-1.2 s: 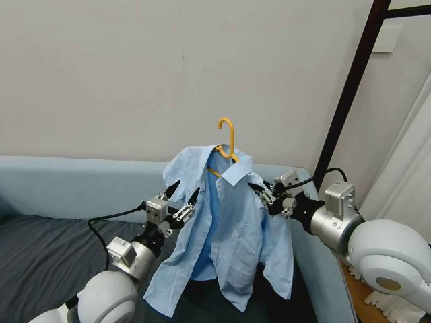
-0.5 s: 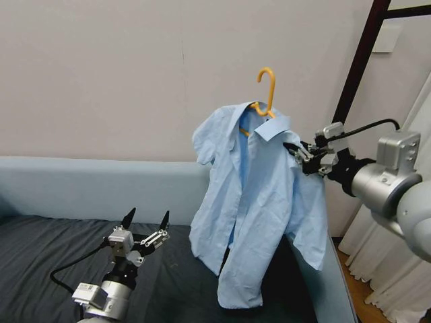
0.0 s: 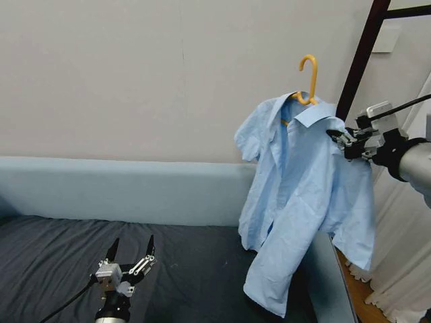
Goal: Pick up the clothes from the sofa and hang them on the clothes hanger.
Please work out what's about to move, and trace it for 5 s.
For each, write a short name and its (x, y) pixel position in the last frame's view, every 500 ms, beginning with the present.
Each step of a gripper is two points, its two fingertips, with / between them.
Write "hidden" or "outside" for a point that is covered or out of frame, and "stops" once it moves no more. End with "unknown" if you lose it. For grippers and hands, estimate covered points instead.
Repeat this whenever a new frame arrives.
light blue shirt: (304, 195) (331, 192) (358, 189) (378, 185) (395, 176) (400, 160) (394, 146) (379, 130) (375, 121) (376, 114) (372, 116)
yellow plastic hanger: (301, 107) (352, 110) (402, 112) hidden hidden hidden (420, 75) (401, 57) (404, 46) (403, 39) (399, 39)
robot's left gripper: (119, 240)/(151, 236) (117, 258)/(151, 256) (125, 263)/(158, 261) (134, 265)/(166, 263) (141, 266)/(173, 265) stops
robot's right gripper: (332, 130)/(329, 131) (369, 122)/(366, 123) (430, 142)/(427, 143) outside outside outside outside (422, 74)/(419, 75) (420, 69)/(416, 70) (418, 59)/(414, 60) (408, 57)/(405, 58)

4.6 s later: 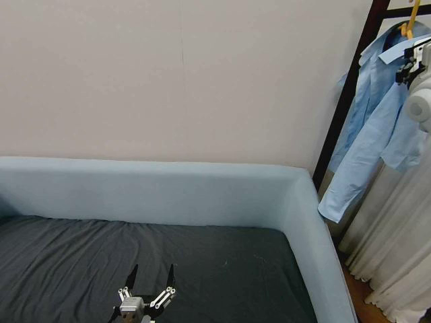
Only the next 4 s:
light blue shirt: (376, 113) (371, 117) (373, 120) (371, 124) (366, 128) stops
yellow plastic hanger: (403, 38) (399, 39) (401, 38) (400, 40) (396, 46) (394, 48) stops
robot's right gripper: (415, 58)/(412, 59) (410, 57)/(406, 57) (414, 57)/(410, 57) (413, 55)/(396, 58) (419, 41)/(378, 48) (408, 83)/(367, 90) (396, 192)/(357, 196) (368, 260)/(332, 263) (358, 266)/(322, 269)

